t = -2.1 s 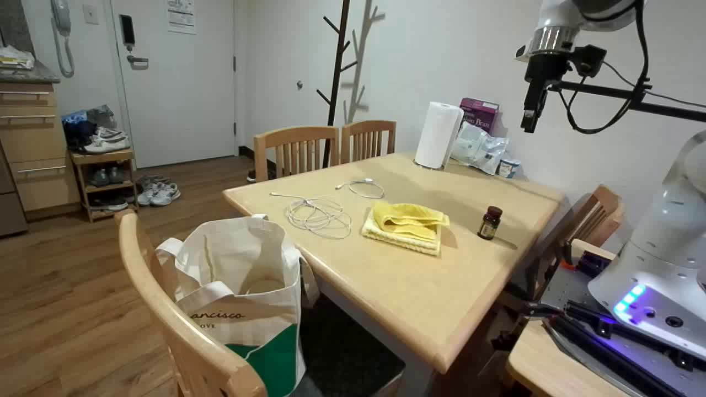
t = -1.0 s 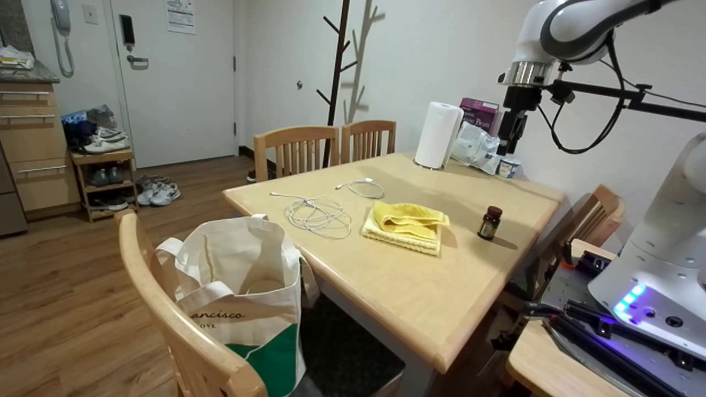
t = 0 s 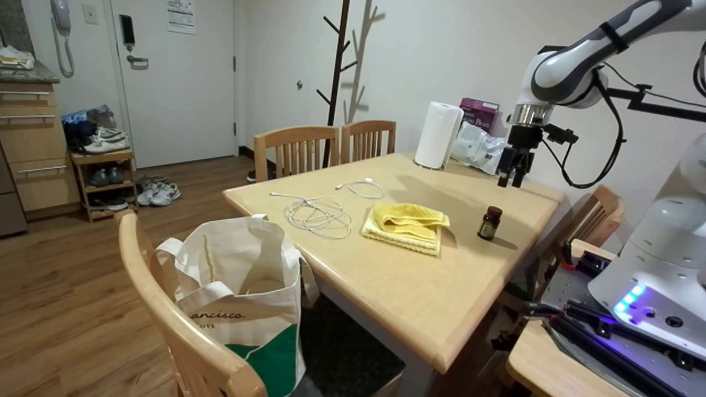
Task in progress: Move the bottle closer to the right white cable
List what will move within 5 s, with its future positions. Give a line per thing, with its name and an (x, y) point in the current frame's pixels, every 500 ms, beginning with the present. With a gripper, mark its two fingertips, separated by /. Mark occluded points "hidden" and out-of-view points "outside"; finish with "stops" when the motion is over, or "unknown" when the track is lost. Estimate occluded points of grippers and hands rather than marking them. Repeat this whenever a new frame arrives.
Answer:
gripper: (515, 187)/(502, 187) (503, 195)/(492, 198) (499, 201)/(490, 208) (502, 203)/(494, 210) (508, 208)/(501, 215) (508, 212)/(502, 220) (506, 214)/(500, 222) (498, 214)/(494, 223) (501, 218)/(497, 223) stops

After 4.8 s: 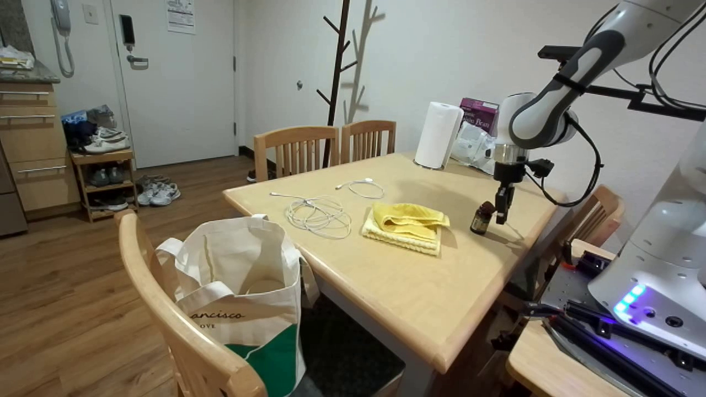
small brown bottle: (482, 218) (482, 218) (482, 218) (481, 218) (480, 218) (480, 218) (479, 218) (478, 216) (479, 215) (471, 206) (459, 194)
gripper: (502, 221)/(500, 224) (504, 216)/(498, 223) (496, 213)/(490, 220) (491, 211)/(484, 219) (491, 212)/(483, 219) (487, 214)/(479, 221) (486, 219)/(479, 226) (482, 223)/(478, 227) (482, 222)/(478, 226) (486, 219)/(481, 223) (473, 209)/(468, 214)

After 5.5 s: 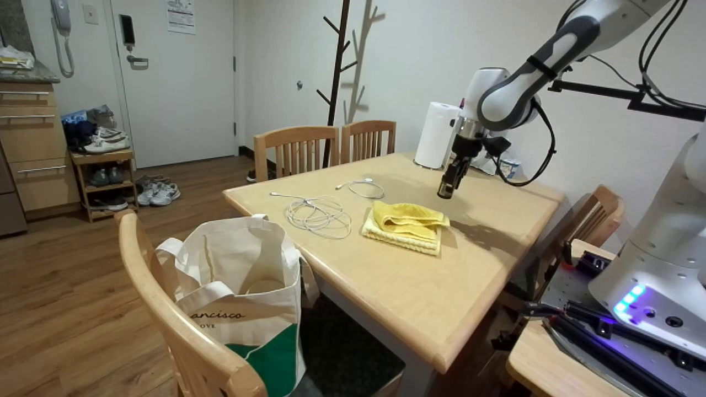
small brown bottle: (449, 183) (436, 186) (434, 186) (453, 178) (446, 158) (441, 156) (422, 150) (406, 166) (395, 181) stops
gripper: (454, 189)/(448, 193) (438, 190)/(432, 195) (433, 195)/(427, 199) (464, 180)/(458, 185) (452, 162)/(447, 167) (446, 162)/(441, 167) (428, 154)/(422, 159) (409, 171)/(402, 176) (403, 187)/(395, 191) (406, 186)/(395, 190) (410, 180)/(396, 185)

